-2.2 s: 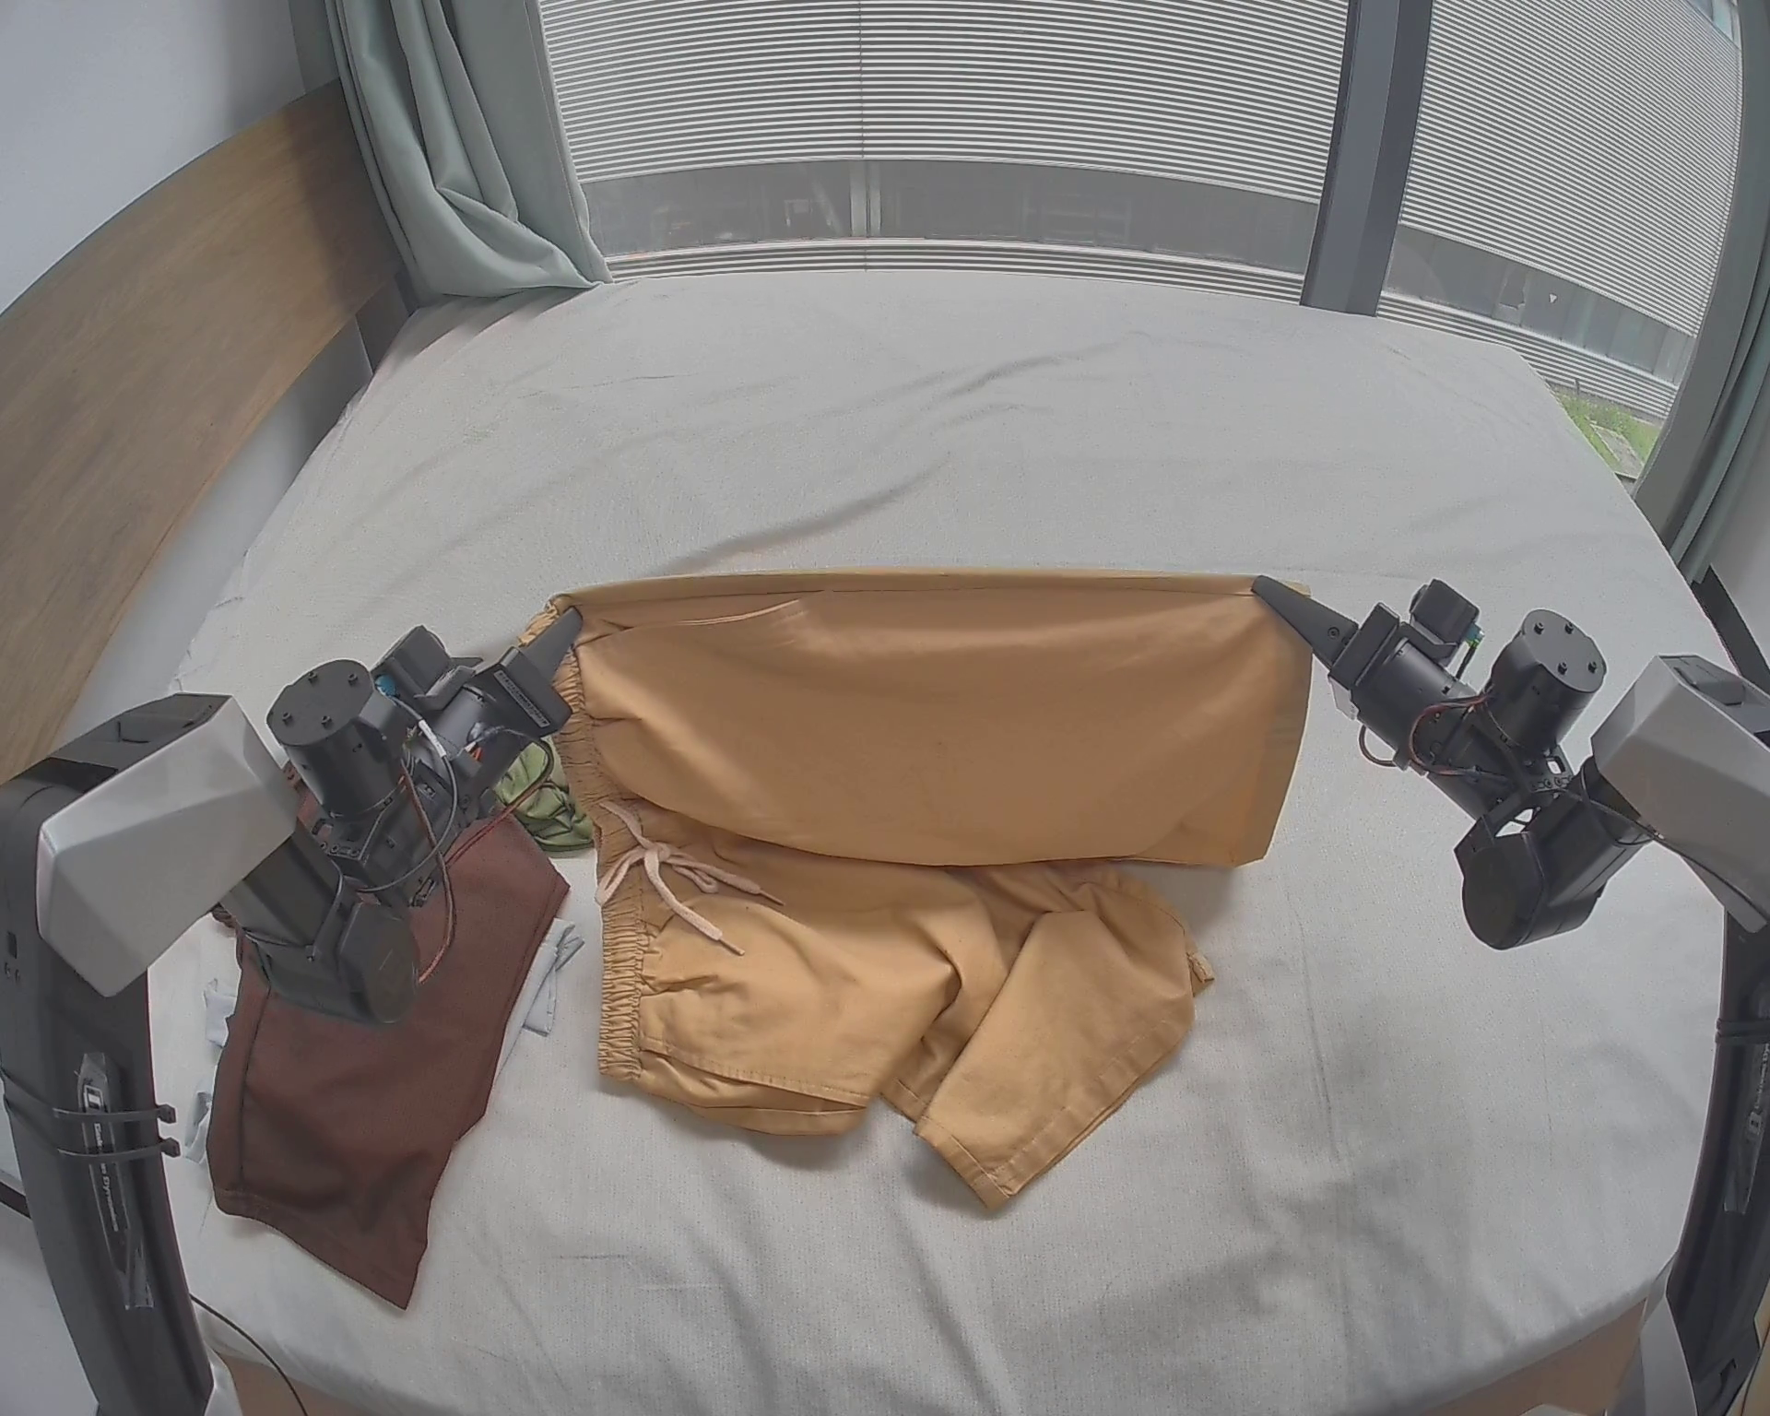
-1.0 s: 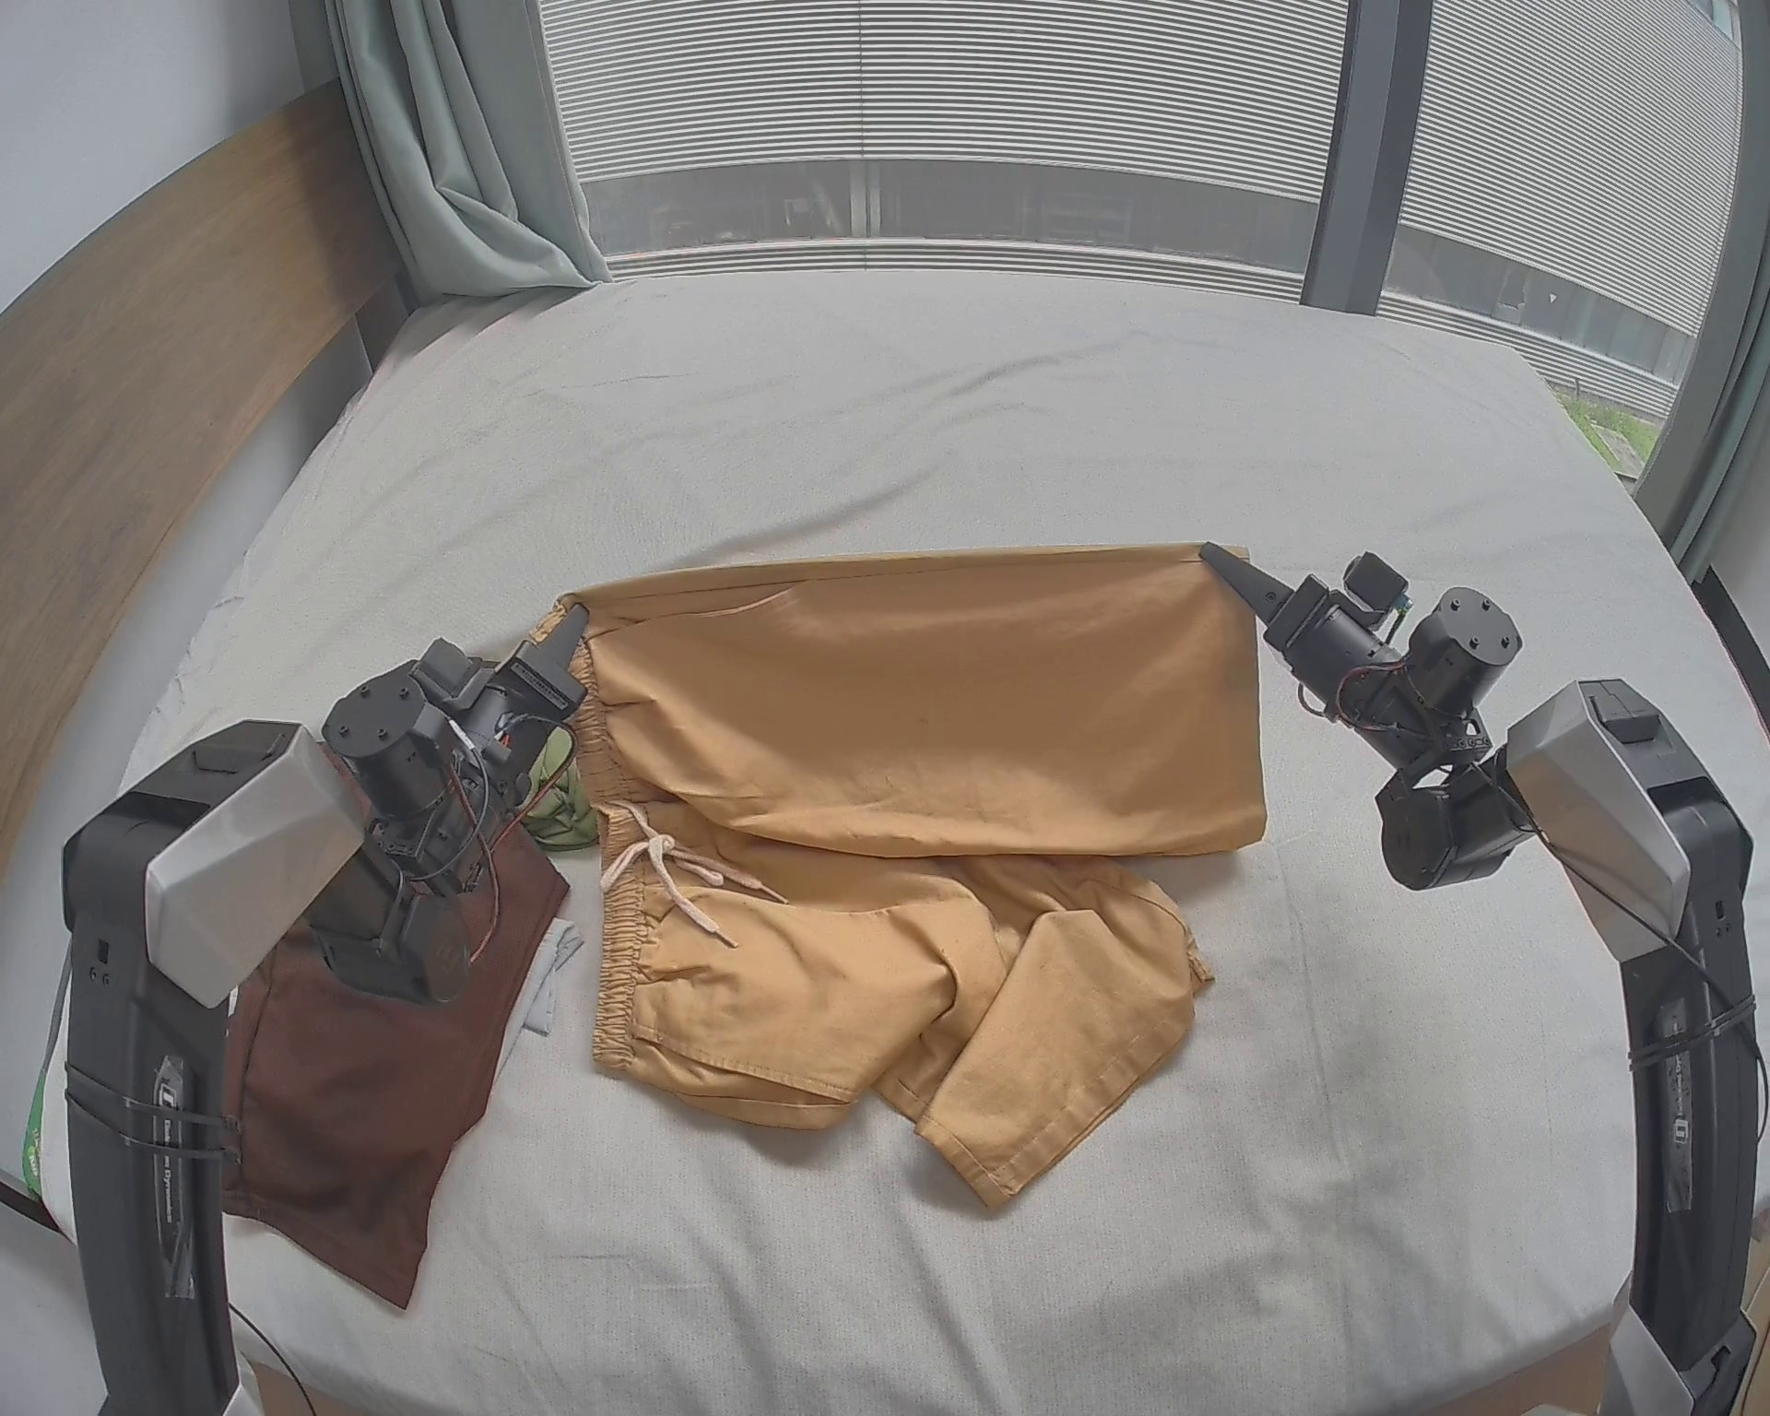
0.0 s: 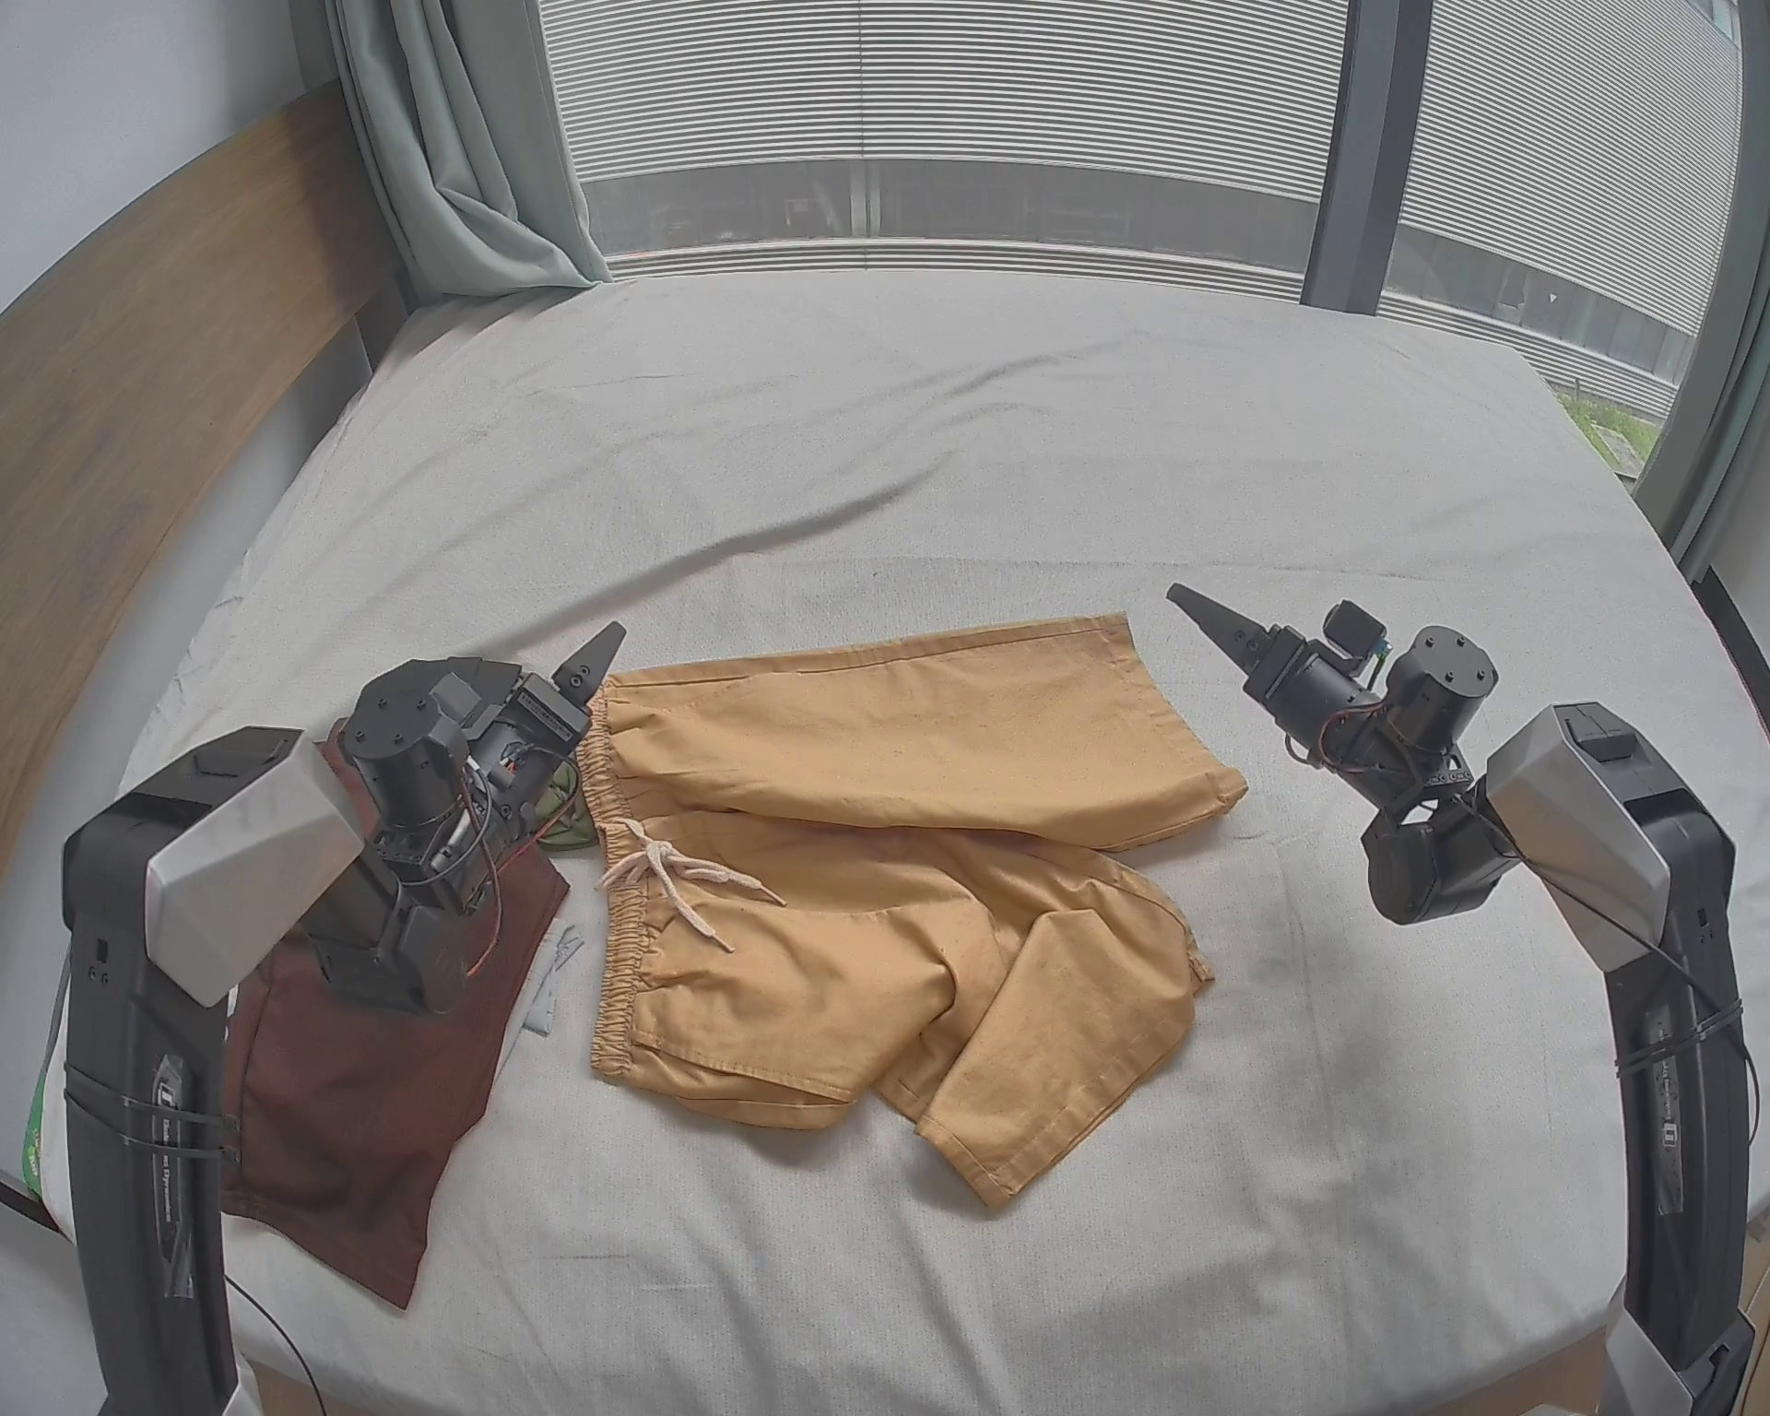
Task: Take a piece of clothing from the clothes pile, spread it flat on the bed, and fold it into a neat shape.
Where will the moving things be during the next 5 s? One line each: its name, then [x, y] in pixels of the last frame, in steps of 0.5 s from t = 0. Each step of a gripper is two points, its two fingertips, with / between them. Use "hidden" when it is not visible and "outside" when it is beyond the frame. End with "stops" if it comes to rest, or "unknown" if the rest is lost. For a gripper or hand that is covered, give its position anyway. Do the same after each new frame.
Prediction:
robot's left gripper: [567, 702]/[621, 638] [544, 748]/[602, 682] [516, 731]/[573, 668] [517, 809]/[597, 799] [521, 865]/[612, 884] [528, 882]/[620, 901] [531, 886]/[623, 906] stops
robot's right gripper: [1175, 592]/[1206, 624] [1169, 696]/[1207, 723] [1194, 740]/[1234, 761] [1188, 809]/[1235, 819] [1178, 890]/[1230, 900] [1168, 959]/[1222, 972] [1141, 1015]/[1198, 1027] [1107, 1032]/[1165, 1040] [1155, 954]/[1209, 968] [1166, 941]/[1213, 953] [1209, 890]/[1212, 891]

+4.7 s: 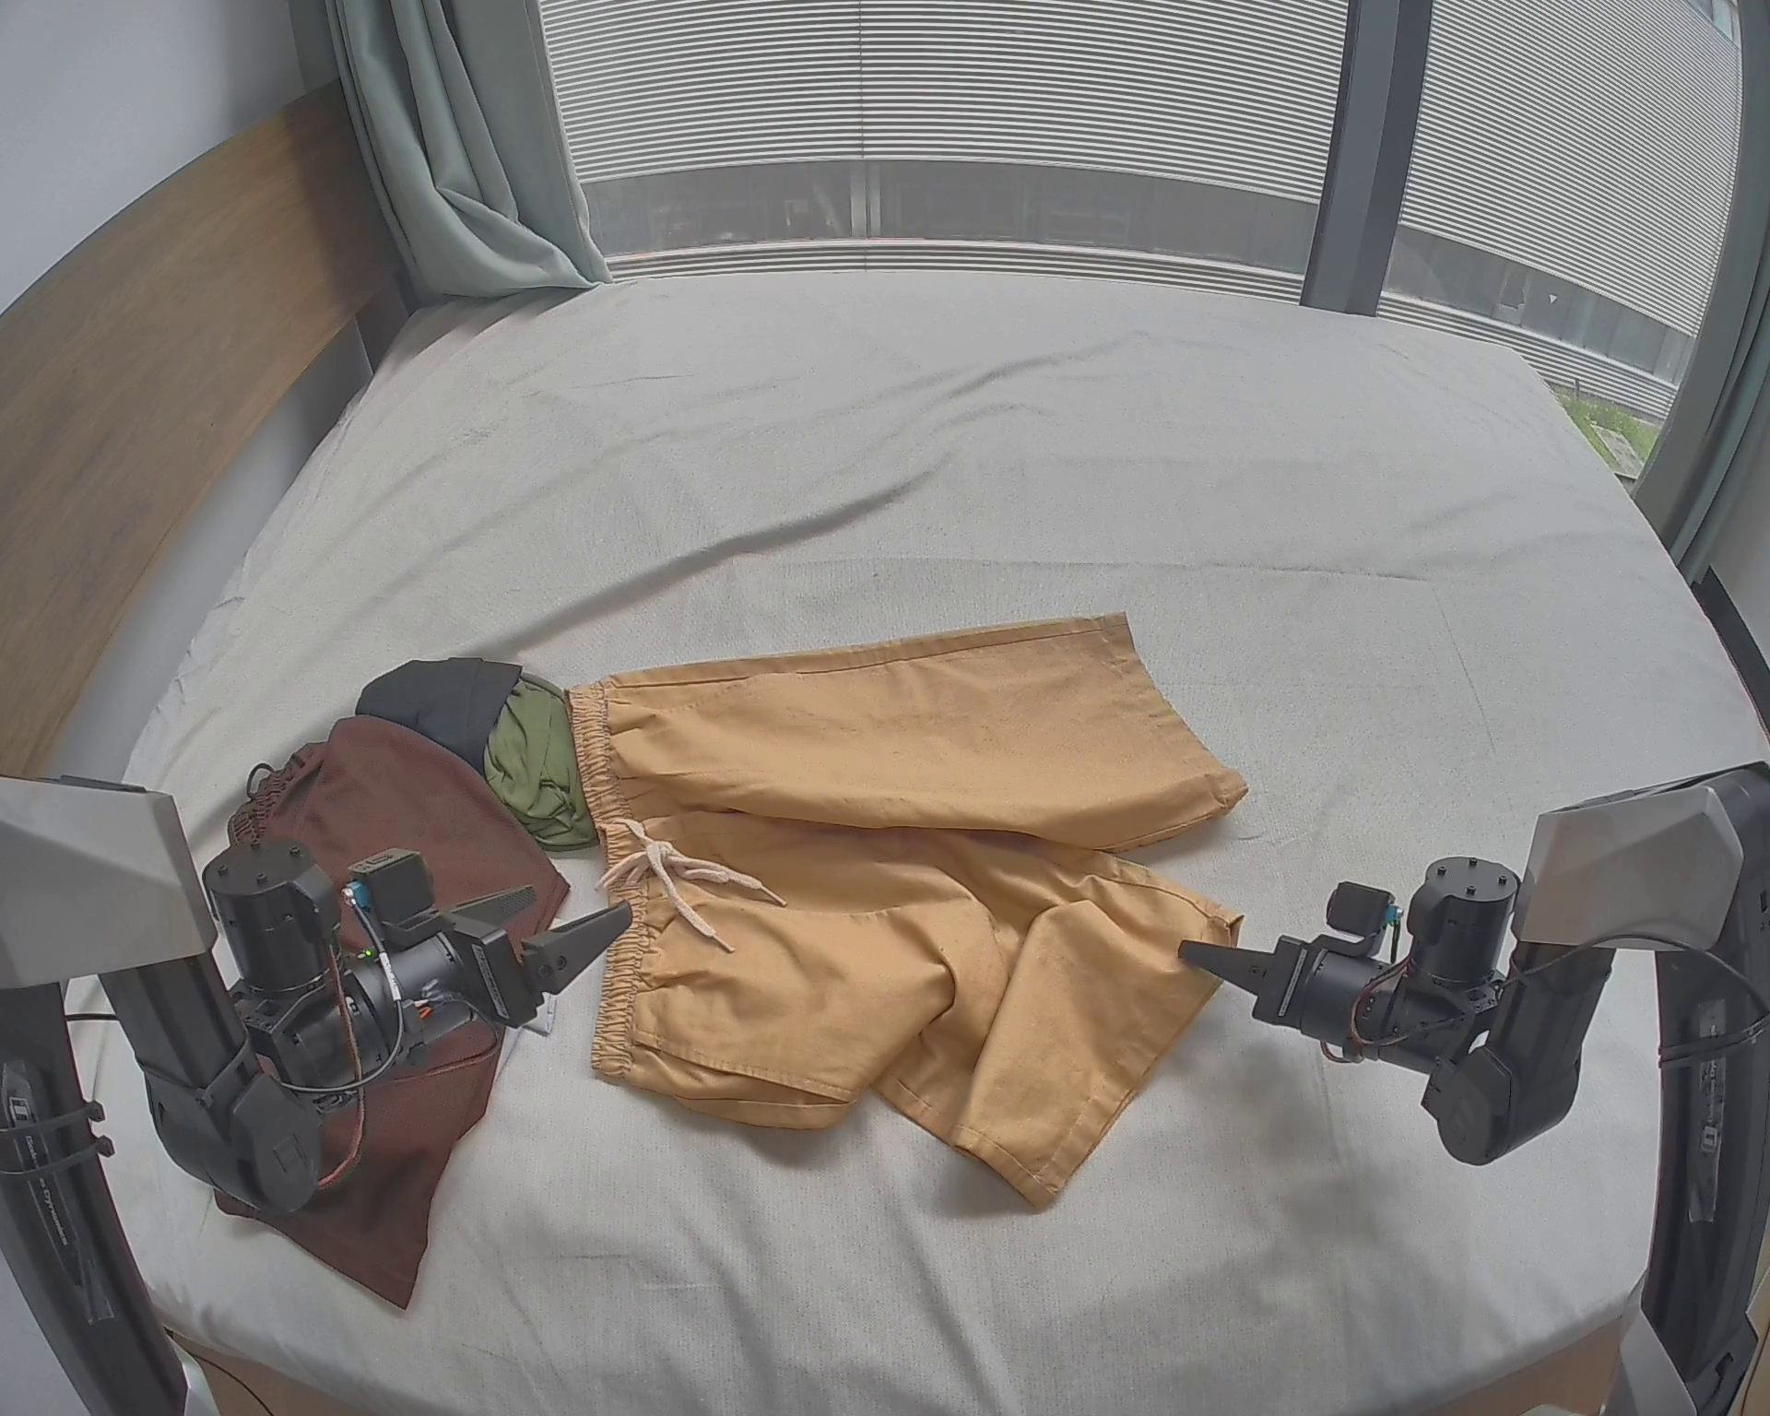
robot's left gripper: [535, 896]/[627, 915] [538, 896]/[629, 915] [543, 902]/[634, 922] [546, 906]/[637, 926] [558, 904]/[648, 933] [571, 917]/[657, 946] [576, 951]/[659, 971] [582, 993]/[663, 1008] [586, 1032]/[667, 1044] [609, 1064]/[682, 1050] [615, 1049]/[683, 1024]
robot's right gripper: [1184, 942]/[1196, 945] [1214, 857]/[1217, 858] [1219, 842]/[1222, 843] [1208, 835]/[1235, 843] [1203, 826]/[1266, 834] [1146, 892]/[1217, 877] [1140, 899]/[1212, 883] [1137, 908]/[1210, 890] stops

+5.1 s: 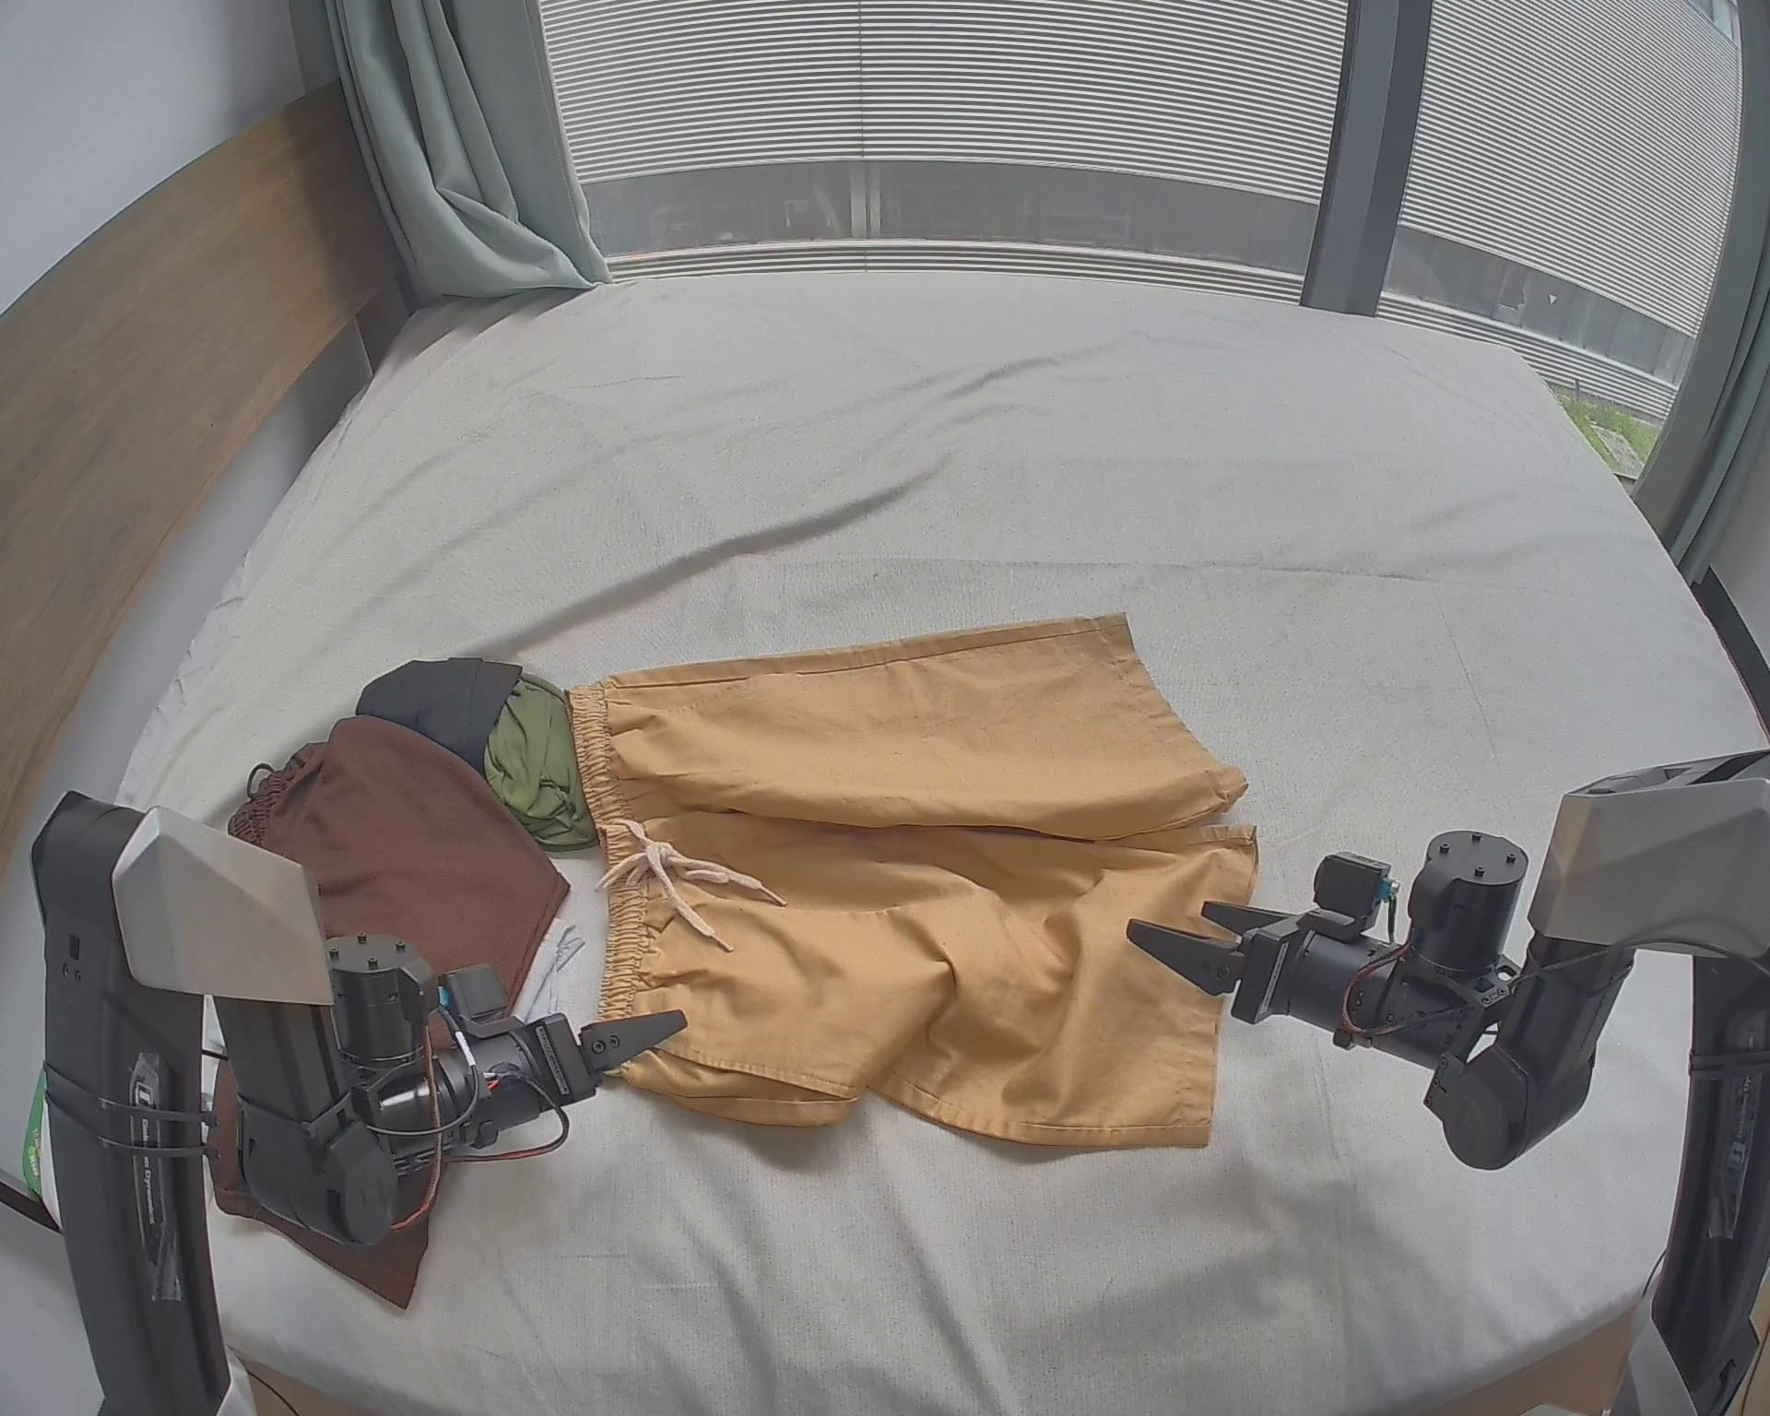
robot's left gripper: [615, 1048]/[683, 1023] [639, 1031]/[645, 1029] [630, 1023]/[634, 1022] [626, 1018]/[631, 1016] [626, 1018]/[631, 1016] [626, 1017]/[631, 1016] [626, 1017]/[631, 1016] [620, 1025]/[625, 1023] [576, 1054]/[581, 1053] [564, 1104]/[569, 1104] [569, 1088]/[573, 1088]
robot's right gripper: [1134, 922]/[1206, 904] [1134, 923]/[1206, 905] [1147, 979]/[1220, 950] [1162, 1094]/[1235, 1064] [1156, 1134]/[1230, 1104] [1127, 1152]/[1198, 1122] [1162, 1126]/[1171, 1123] [1200, 1132]/[1204, 1130] [1242, 1140]/[1246, 1139] [1244, 1158]/[1248, 1157] [1224, 1168]/[1266, 1147]

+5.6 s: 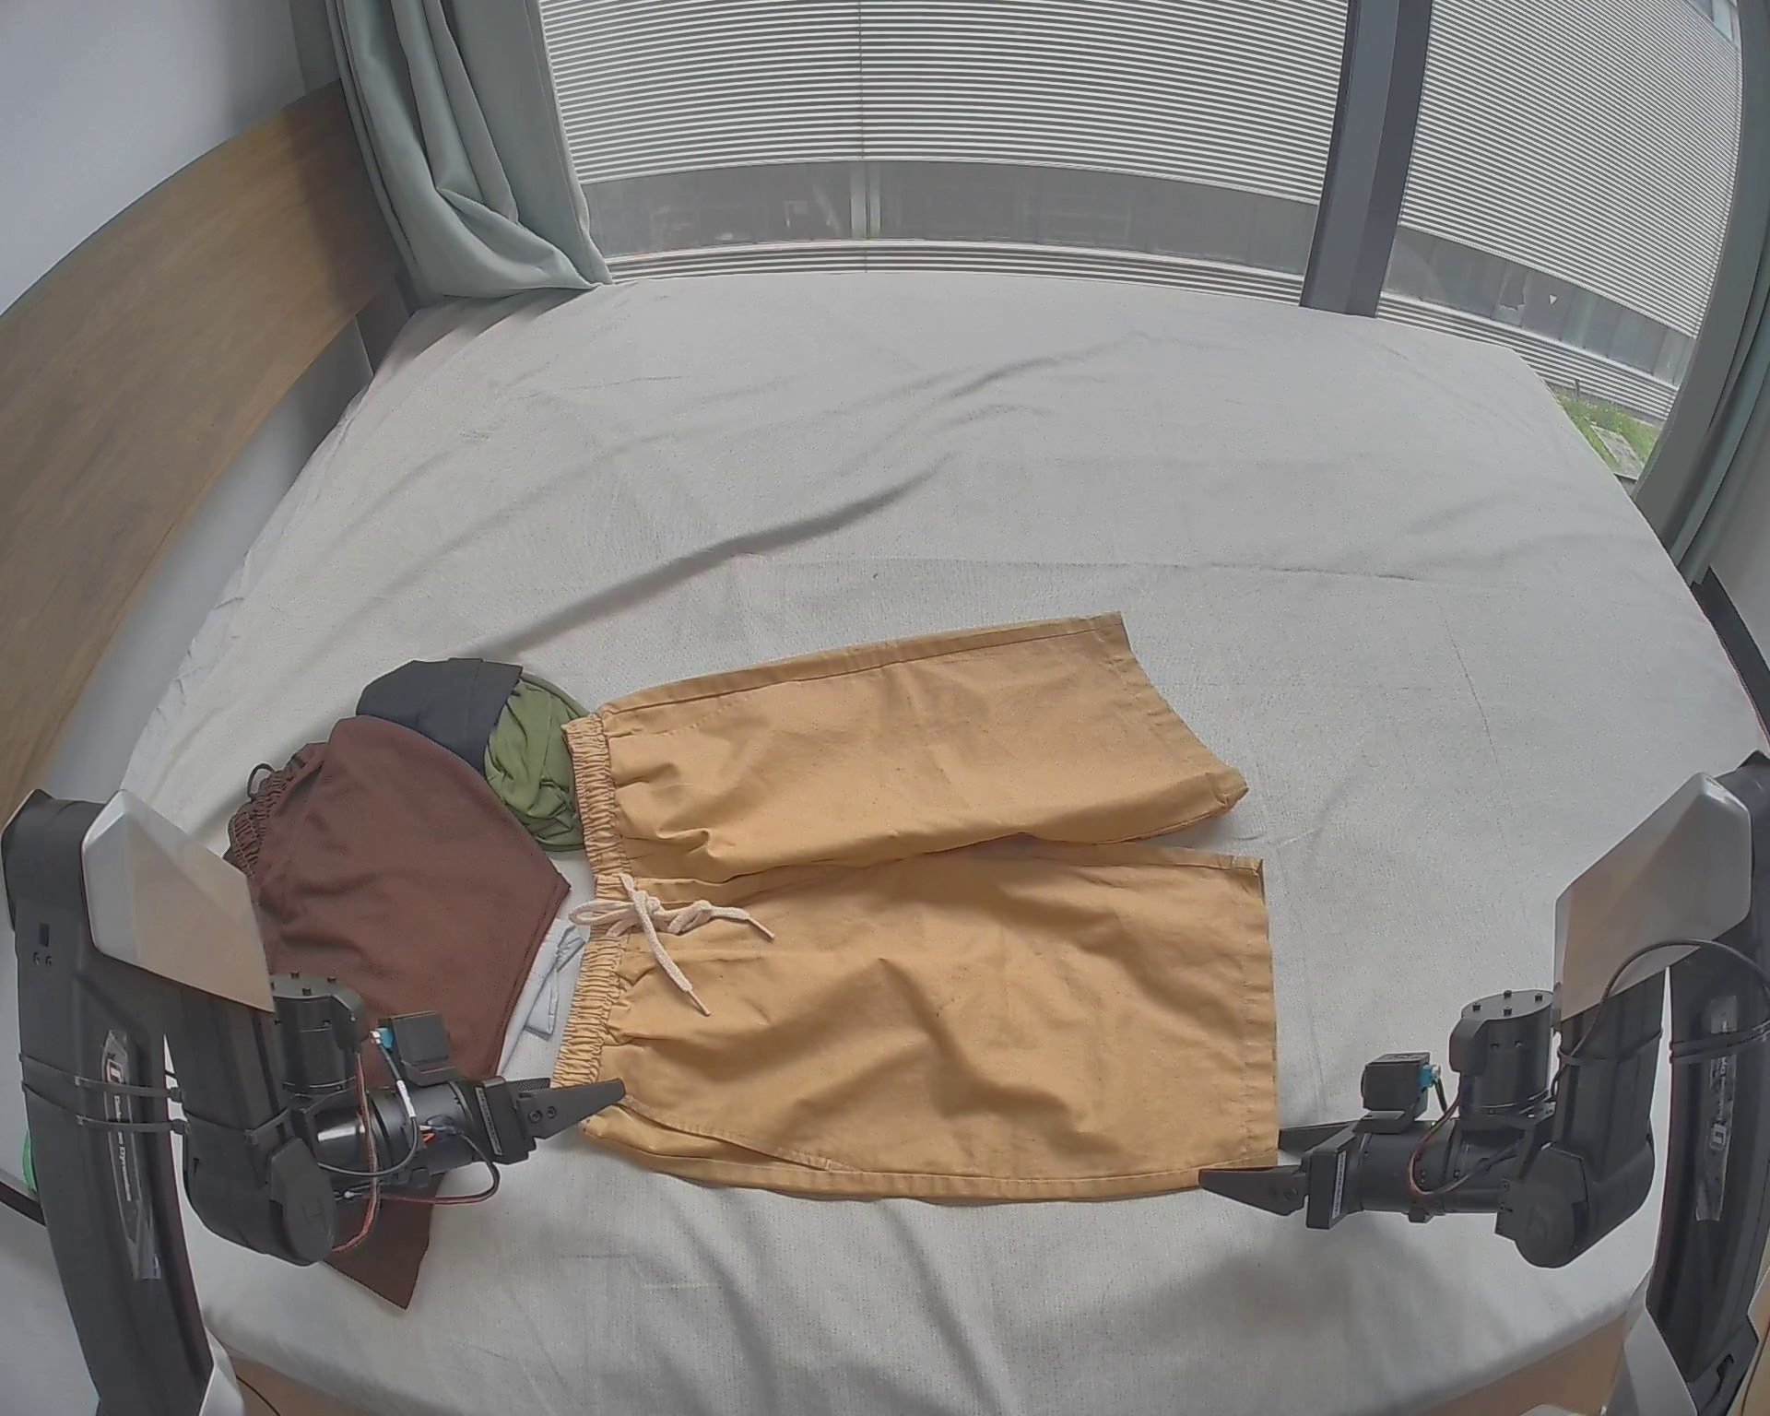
tan drawstring shorts: [921, 915] [921, 915] [921, 915] [921, 915] [919, 918] [918, 934] [912, 960] [909, 963] [907, 960] [901, 940] [896, 921]
robot's left gripper: [552, 1091]/[621, 1093] [587, 1106]/[606, 1107] [596, 1111]/[601, 1111] [596, 1110]/[602, 1110] [587, 1106]/[592, 1106] [568, 1125]/[573, 1125] [566, 1185]/[572, 1186] [558, 1202]/[563, 1204] [570, 1138]/[575, 1140] [574, 1077]/[579, 1078] [573, 1020]/[577, 1020]
robot's right gripper: [1204, 1173]/[1276, 1136] [1204, 1167]/[1275, 1130] [1195, 1154]/[1263, 1116] [1215, 1156]/[1254, 1135] [1234, 1153]/[1238, 1151] [1242, 1179]/[1246, 1177] [1251, 1205]/[1255, 1202] [1252, 1202]/[1256, 1199] [1245, 1150]/[1249, 1147] [1231, 1069]/[1235, 1065] [1242, 1025]/[1245, 1022]

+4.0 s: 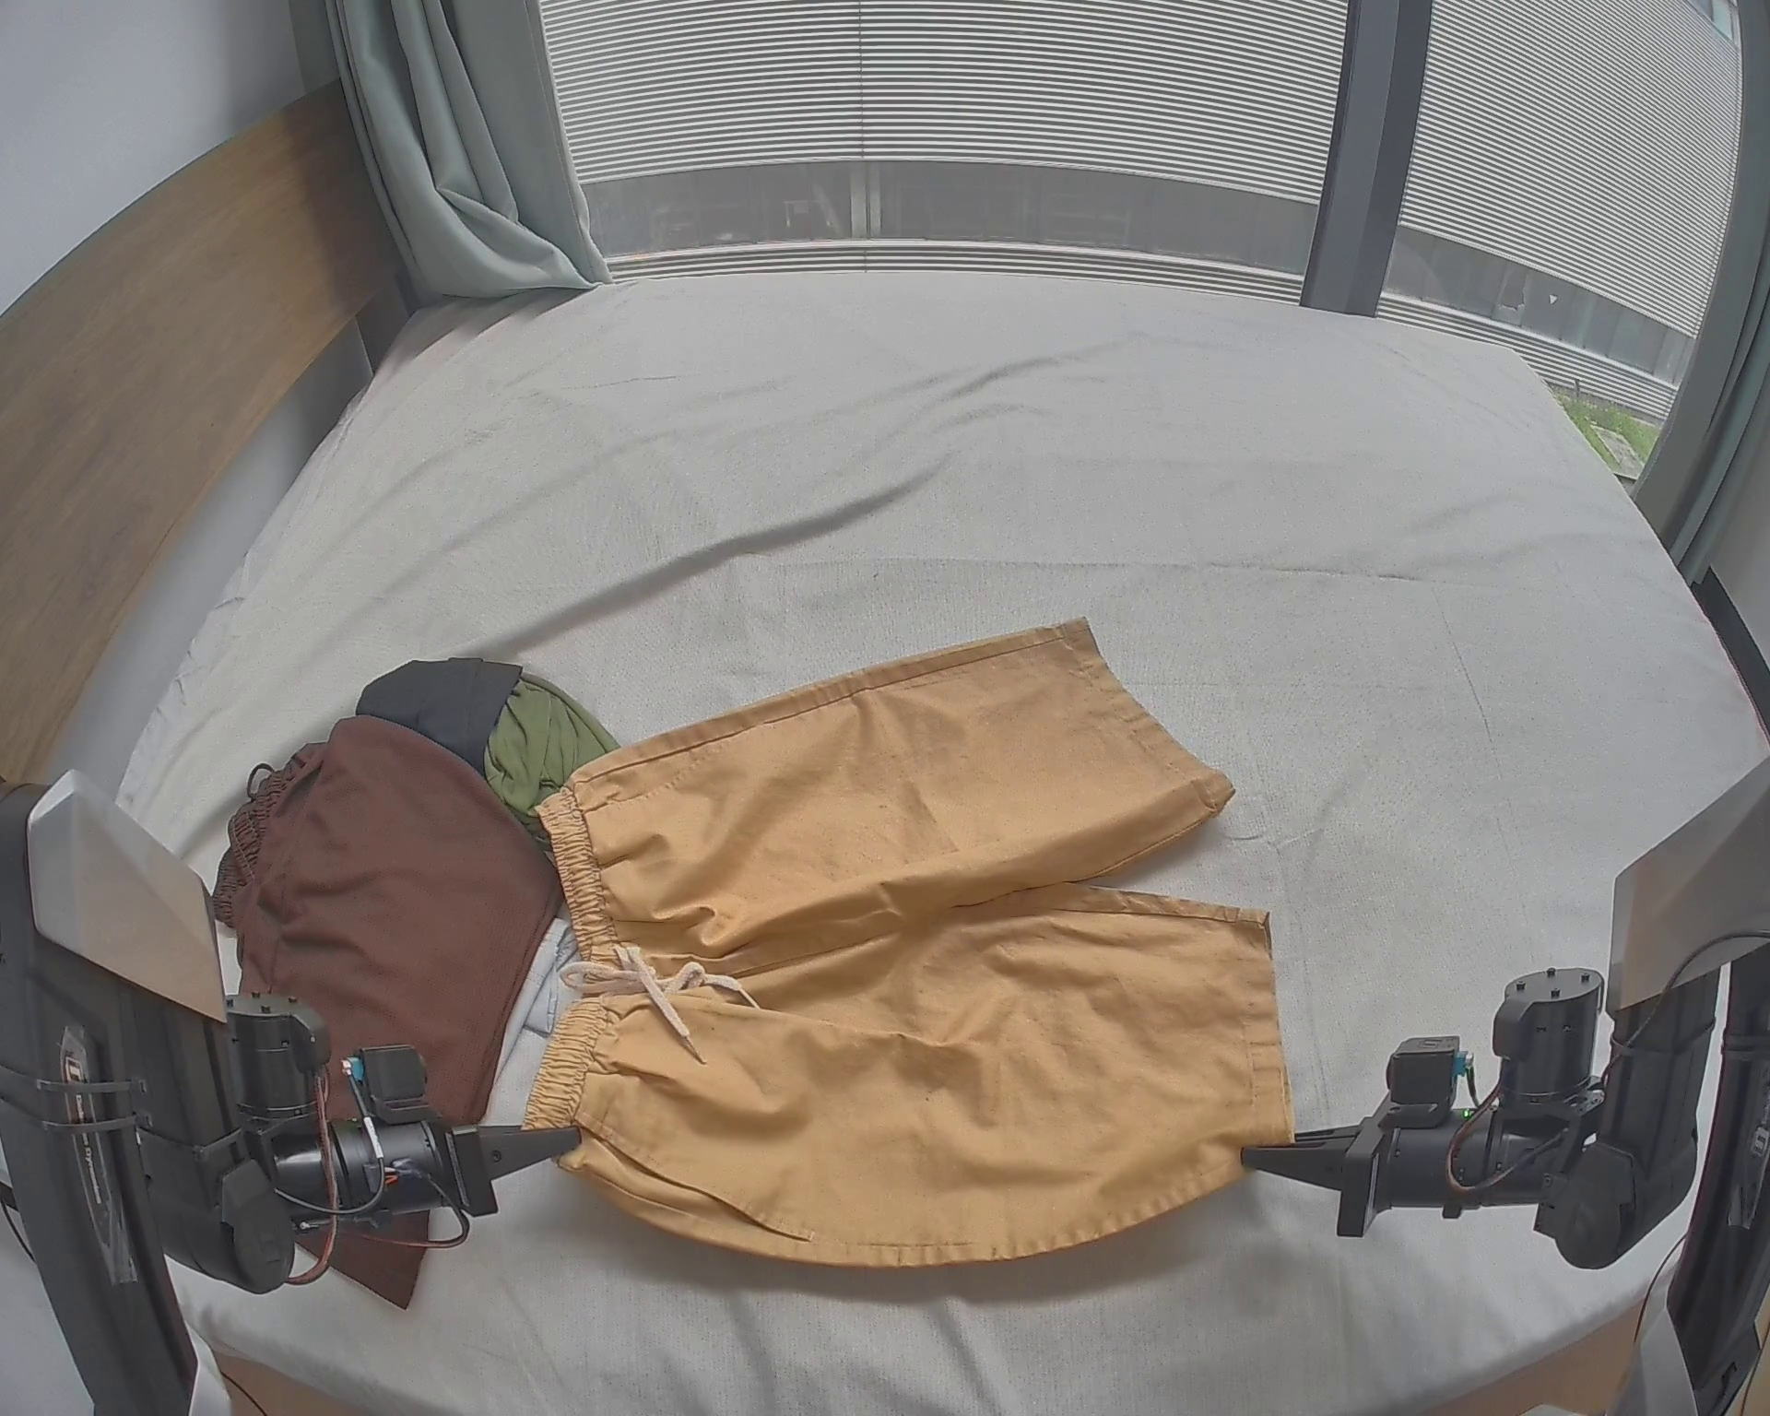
tan drawstring shorts: [907, 960] [901, 940] [896, 921] [893, 910] [885, 871] [884, 838] [889, 823] [895, 813] [898, 803] stops
robot's left gripper: [570, 1138]/[575, 1140] [574, 1077]/[579, 1078] [573, 1020]/[577, 1020] [566, 999]/[571, 1000] [551, 953]/[556, 952] [543, 928]/[548, 927] [534, 897]/[539, 895] [534, 869]/[539, 866] [540, 868]/[545, 865] [537, 839]/[542, 835] [560, 841]/[565, 837]
robot's right gripper: [1245, 1150]/[1249, 1147] [1231, 1069]/[1235, 1065] [1242, 1025]/[1245, 1022] [1255, 991]/[1258, 988] [1270, 912]/[1273, 909] [1272, 800]/[1275, 798] [1252, 689]/[1255, 689] [1231, 646]/[1233, 646] [1205, 597]/[1208, 598] [1181, 557]/[1183, 558] [1149, 572]/[1152, 574]

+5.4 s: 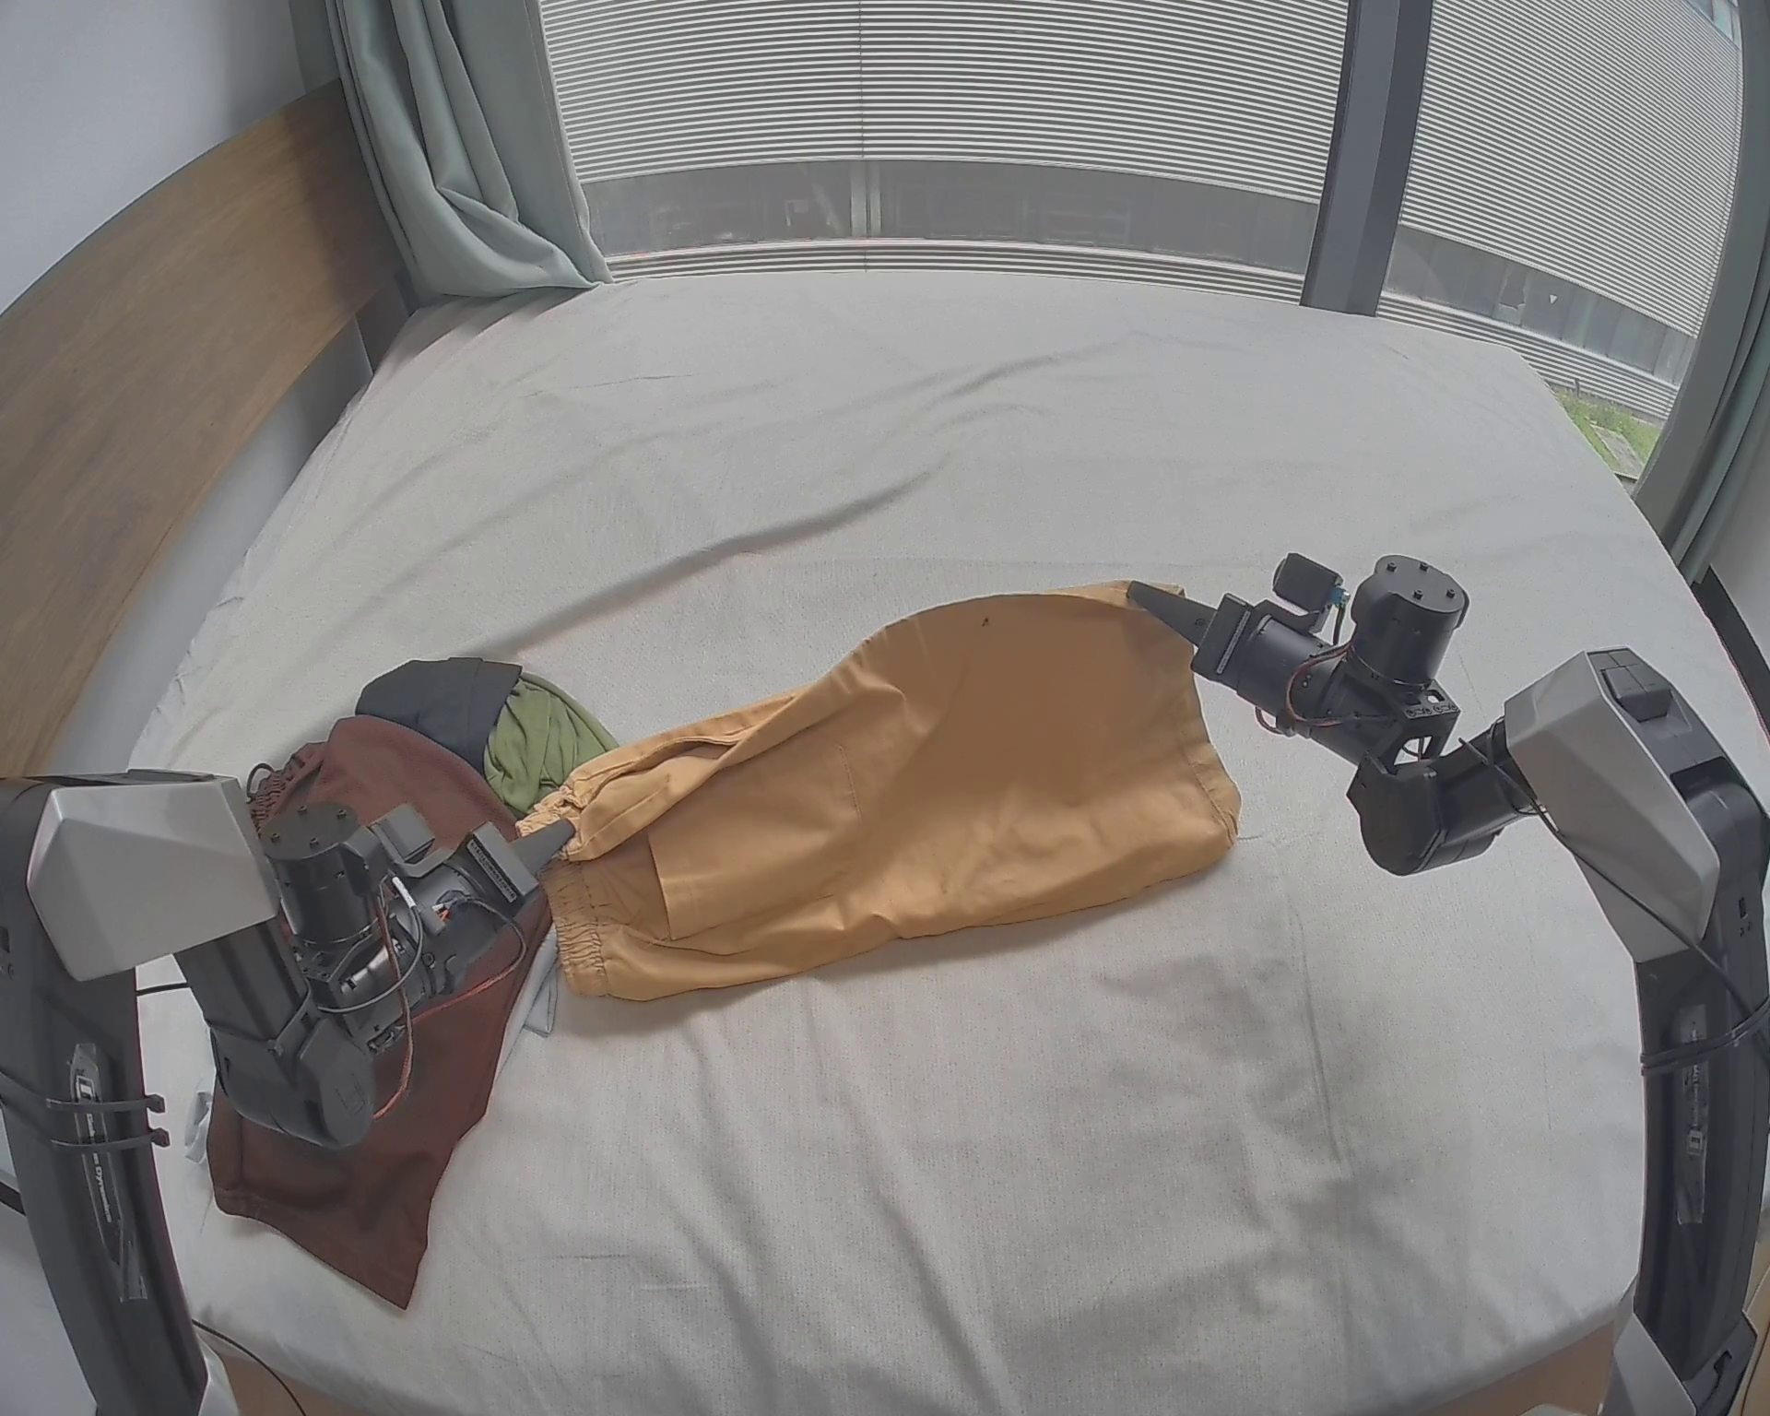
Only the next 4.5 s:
robot's left gripper: [566, 836]/[570, 832] [560, 833]/[577, 816] [508, 825]/[562, 762] [513, 815]/[570, 754] [543, 845]/[619, 806] [556, 860]/[643, 837] stops
robot's right gripper: [1135, 587]/[1138, 588] [1122, 594]/[1129, 597] [1100, 599]/[1154, 621] [1116, 676]/[1173, 697] [1143, 795]/[1205, 806] [1129, 864]/[1195, 874] [1108, 890]/[1176, 900] [1061, 864]/[1127, 880] [1001, 832]/[1069, 855] [1017, 844]/[1047, 854]

